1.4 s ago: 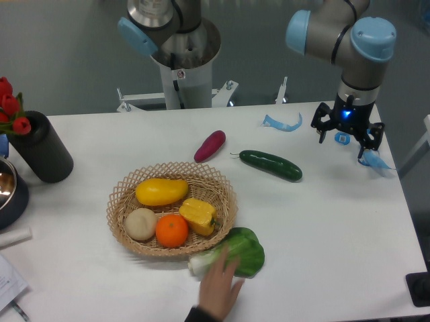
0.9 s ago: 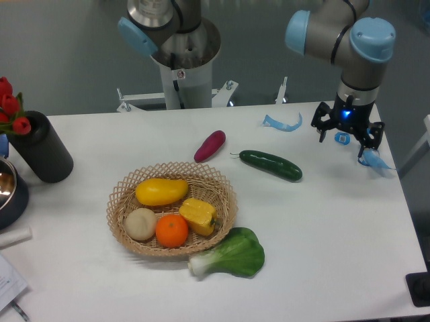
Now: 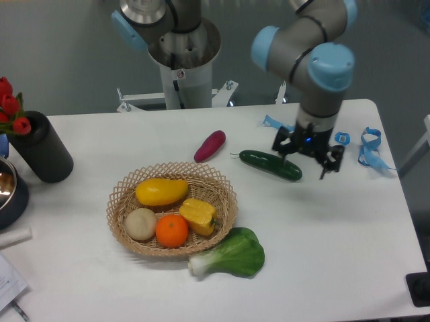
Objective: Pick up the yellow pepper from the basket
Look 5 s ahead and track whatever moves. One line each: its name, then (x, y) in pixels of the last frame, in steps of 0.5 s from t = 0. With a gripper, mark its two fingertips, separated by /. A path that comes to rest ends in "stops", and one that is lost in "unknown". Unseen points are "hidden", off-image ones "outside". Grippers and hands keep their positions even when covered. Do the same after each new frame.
yellow bell pepper: (198, 216) (198, 216) (198, 216) (198, 216) (198, 216) (198, 216) (198, 216) (198, 217) (199, 218) (204, 214) (229, 201)
gripper: (323, 175)/(287, 163) (264, 188)/(228, 175) (236, 202)/(212, 176) (220, 215)/(212, 183) (216, 230)/(211, 197) (212, 228)/(209, 195) (207, 234)/(206, 201) (206, 233)/(204, 201) (207, 229)/(207, 210) (215, 227)/(212, 208) (244, 208)/(233, 191)

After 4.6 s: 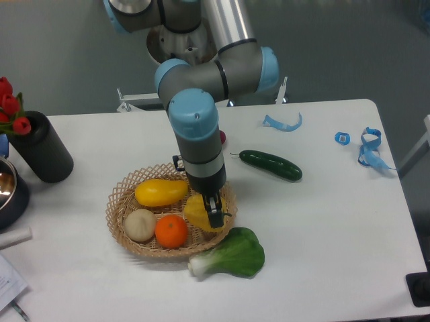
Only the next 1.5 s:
yellow bell pepper: (205, 213) (236, 198) (291, 183) (325, 172)
gripper: (215, 224)/(212, 204) (255, 205)/(243, 188) (311, 184)/(291, 173) (348, 173)/(326, 162)

